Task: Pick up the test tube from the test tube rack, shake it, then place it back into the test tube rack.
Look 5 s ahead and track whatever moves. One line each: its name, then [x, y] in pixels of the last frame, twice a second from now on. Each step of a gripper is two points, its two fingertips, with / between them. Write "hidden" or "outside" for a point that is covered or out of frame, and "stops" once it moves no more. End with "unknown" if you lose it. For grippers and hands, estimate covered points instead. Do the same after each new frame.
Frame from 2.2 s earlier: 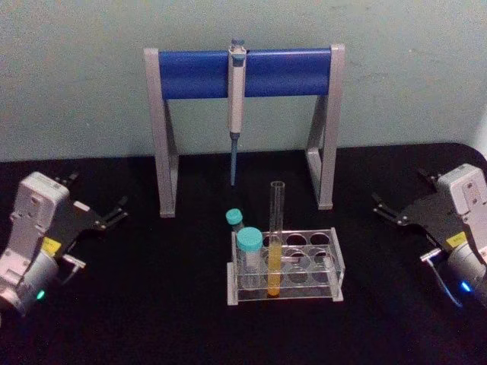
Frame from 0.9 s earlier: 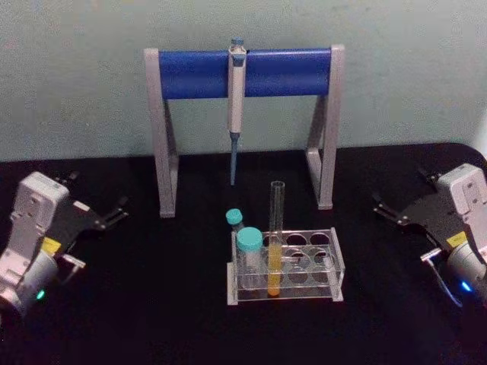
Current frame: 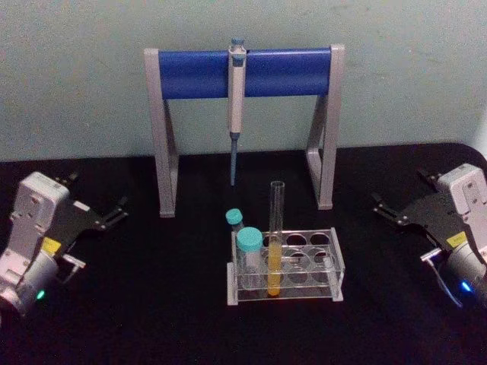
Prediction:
robot's right gripper: [378, 195]/[421, 171] [377, 197]/[421, 173] [367, 216]/[411, 191] [342, 233]/[386, 209] [311, 244]/[352, 218] [283, 244]/[322, 216] [269, 229]/[306, 205] [258, 224]/[295, 200] [256, 223]/[292, 198] [260, 219]/[287, 200] [270, 213]/[280, 207]

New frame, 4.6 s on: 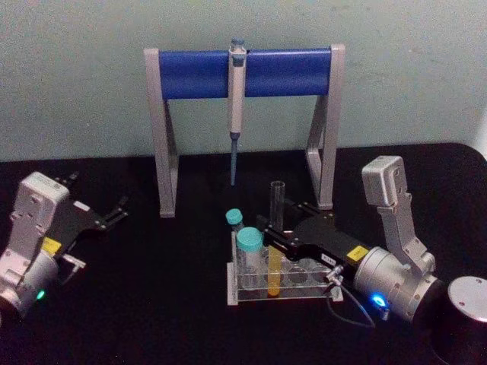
glass test tube with orange liquid: [275, 239] [279, 238] [279, 239] [279, 240] [279, 241] [285, 219] [291, 196] [296, 178] [300, 166] stops
robot's right gripper: [261, 218]/[286, 201] [271, 213]/[280, 207] [271, 213]/[280, 207] [268, 216]/[277, 209] [272, 219]/[281, 213] [272, 204]/[282, 197] [282, 178]/[292, 170] [292, 157]/[302, 150] [292, 145]/[302, 138] [288, 143]/[298, 136] [310, 155]/[320, 149]

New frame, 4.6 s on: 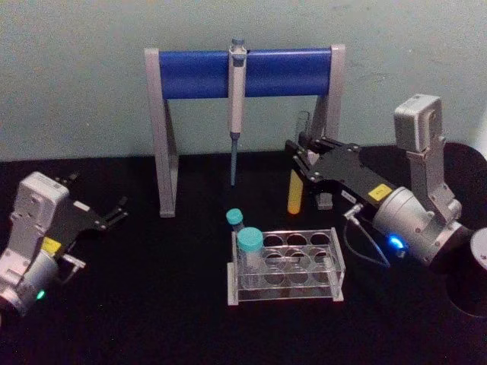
glass test tube with orange liquid: [299, 162] [297, 164] [295, 167] [293, 170] [297, 183] [302, 196] [286, 191] [291, 169] [304, 169] [318, 179] [307, 199]
robot's right gripper: [294, 142]/[303, 136] [308, 163]/[318, 156] [279, 169]/[289, 162] [288, 148]/[298, 142] [301, 149]/[312, 143] [304, 173]/[314, 166] [276, 169]/[286, 162] [287, 146]/[297, 140] [296, 146]/[306, 139] [317, 157]/[328, 151] [296, 181]/[307, 174]

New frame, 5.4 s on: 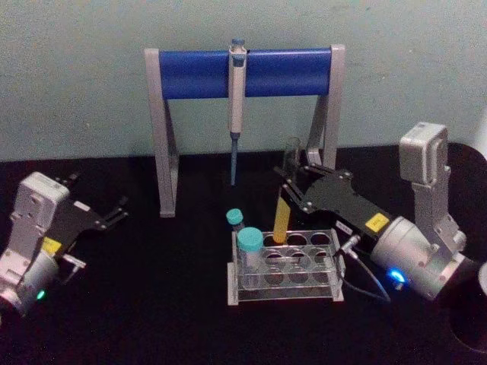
glass test tube with orange liquid: [286, 190] [303, 170] [307, 167] [305, 171] [296, 189] [287, 206] [280, 214] [279, 221] [277, 229] [276, 237] [275, 242]
robot's right gripper: [280, 168]/[289, 161] [296, 147]/[306, 141] [301, 145]/[311, 139] [300, 148]/[310, 142] [288, 168]/[297, 160] [279, 188]/[287, 178] [273, 193]/[280, 184] [270, 199]/[278, 191] [269, 210]/[277, 201] [267, 218]/[275, 210] [267, 223]/[275, 215]

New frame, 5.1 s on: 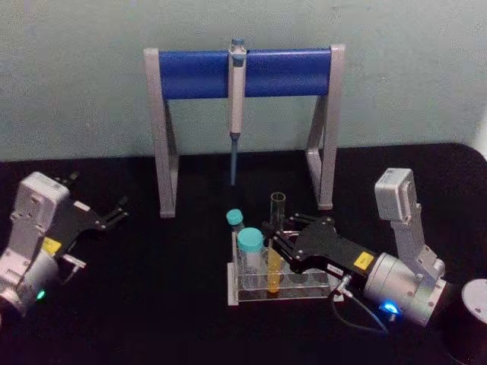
robot's right gripper: [267, 223]/[275, 215] [267, 224]/[275, 215] [258, 231]/[281, 207] [255, 236]/[286, 204] [265, 213]/[299, 181] [348, 162]/[397, 139] [370, 211]/[418, 198] [365, 239]/[409, 227] stops

